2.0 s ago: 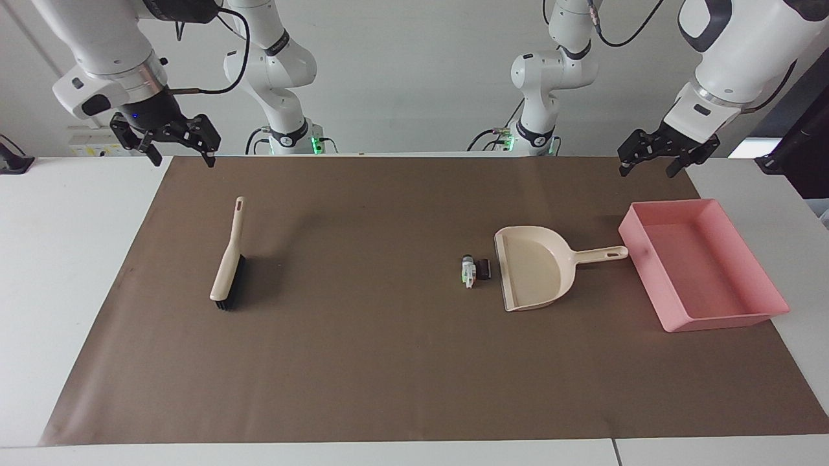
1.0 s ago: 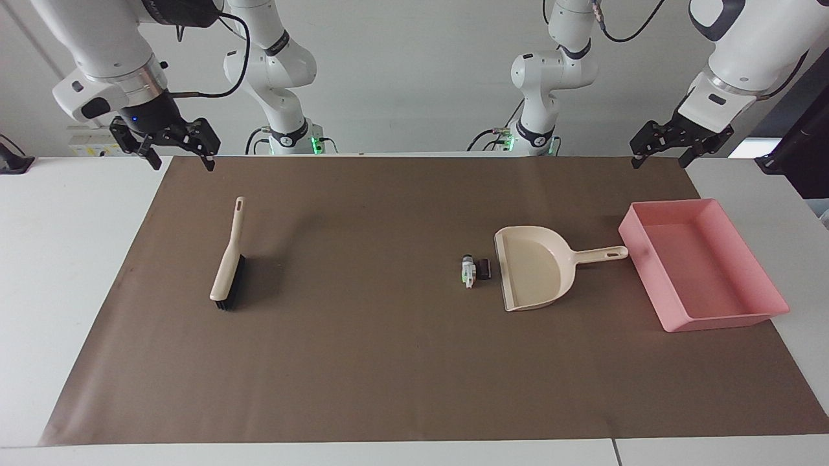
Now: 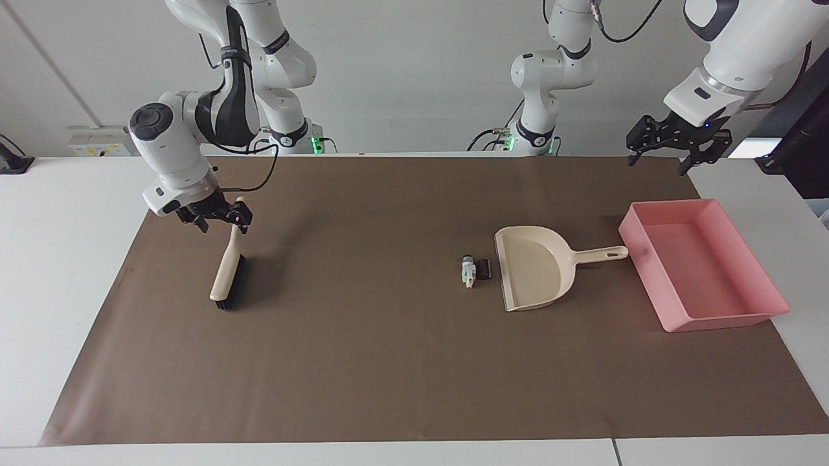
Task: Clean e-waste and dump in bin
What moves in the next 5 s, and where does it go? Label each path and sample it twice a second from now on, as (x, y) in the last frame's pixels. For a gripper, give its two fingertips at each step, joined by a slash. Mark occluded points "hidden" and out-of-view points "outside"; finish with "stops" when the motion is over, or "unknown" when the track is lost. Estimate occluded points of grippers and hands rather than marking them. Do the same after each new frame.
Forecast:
beige hand brush: (229, 263) (229, 263) (229, 263) (227, 264) (234, 268) (282, 269) (338, 269) (392, 274) (428, 274) (459, 255) (490, 242)
white and green electronic part: (468, 271) (468, 271) (468, 271) (468, 271) (468, 271) (468, 271) (468, 271) (468, 271) (468, 270) (474, 268) (509, 258)
small black electronic part: (483, 269) (483, 269) (483, 269) (483, 269) (483, 269) (483, 269) (483, 269) (483, 269) (483, 269) (487, 269) (523, 263)
robot's left gripper: (636, 161)/(682, 168) (636, 164)/(677, 189) (618, 190)/(641, 220) (592, 216)/(608, 245) (583, 238)/(597, 266) (584, 240)/(596, 267) (583, 245)/(594, 267) (586, 255)/(591, 265) (583, 251)/(588, 261) (574, 248)/(578, 258) (573, 247)/(577, 257)
robot's right gripper: (206, 230)/(243, 231) (217, 229)/(250, 231) (221, 229)/(250, 231) (233, 234)/(242, 234) (237, 235)/(247, 235) (274, 237)/(285, 236) (327, 235)/(338, 234) (381, 239)/(392, 238) (414, 244)/(424, 243) (443, 226)/(452, 224) (476, 216)/(485, 213)

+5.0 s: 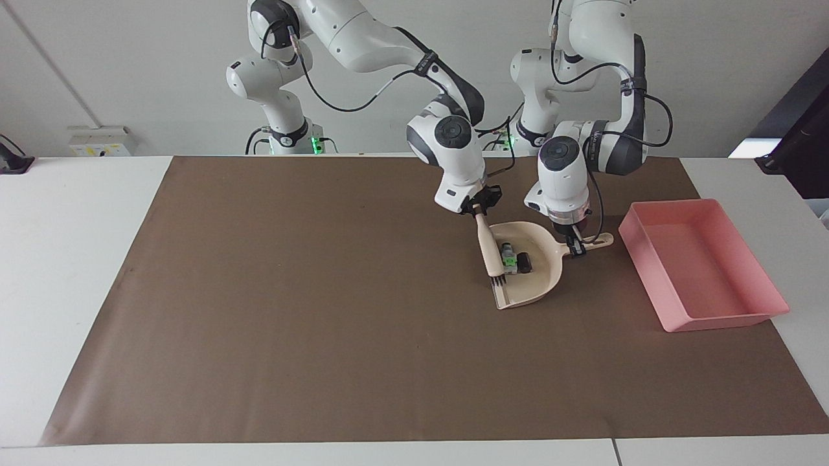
beige hand brush: (490, 242) (504, 237) (453, 230) (319, 251) (228, 265) (223, 263) stops
beige dustpan: (531, 261) (531, 261) (529, 261) (571, 250) (647, 238) (714, 231) (744, 235) (755, 233) (756, 220) (654, 233) (571, 244)
white and green electronic part: (509, 258) (520, 259) (516, 258) (558, 245) (634, 232) (700, 224) (720, 231) hidden hidden hidden hidden
small black electronic part: (523, 263) (543, 263) (544, 263) (587, 251) (664, 238) (731, 227) (740, 234) (671, 258) (673, 259) (671, 261) (666, 261)
robot's left gripper: (573, 247)/(577, 257) (574, 250)/(578, 260) (572, 251)/(577, 261) (611, 236)/(617, 246) (704, 221)/(713, 231) (772, 208)/(782, 218) (810, 204)/(820, 215) (823, 200)/outside outside (708, 209)/(716, 219) (605, 231)/(609, 240)
robot's right gripper: (476, 216)/(485, 213) (492, 209)/(501, 207) (444, 197)/(455, 195) (310, 222)/(321, 222) (228, 232)/(238, 231) (225, 231)/(235, 231) (224, 232)/(233, 231) (221, 230)/(230, 230) (217, 230)/(234, 229) (208, 230)/(239, 228) (169, 237)/(211, 234)

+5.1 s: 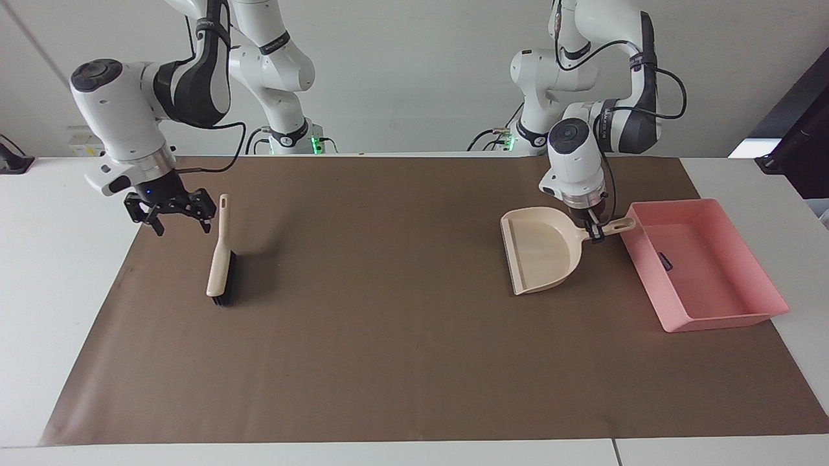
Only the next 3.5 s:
beige dustpan: (549, 247) (536, 249) (530, 249) stops
robot's left gripper: (593, 232)/(597, 242) (580, 238)/(583, 248) (572, 239)/(575, 250) (573, 226)/(590, 249) (575, 226)/(609, 239) (605, 220)/(644, 223) (647, 179)/(690, 180) (649, 168)/(692, 168)
robot's right gripper: (161, 232)/(205, 229) (130, 179)/(175, 186) (134, 164)/(179, 171) (154, 165)/(200, 170) (156, 164)/(201, 170) (160, 164)/(206, 169) (161, 163)/(207, 168) (169, 165)/(215, 169)

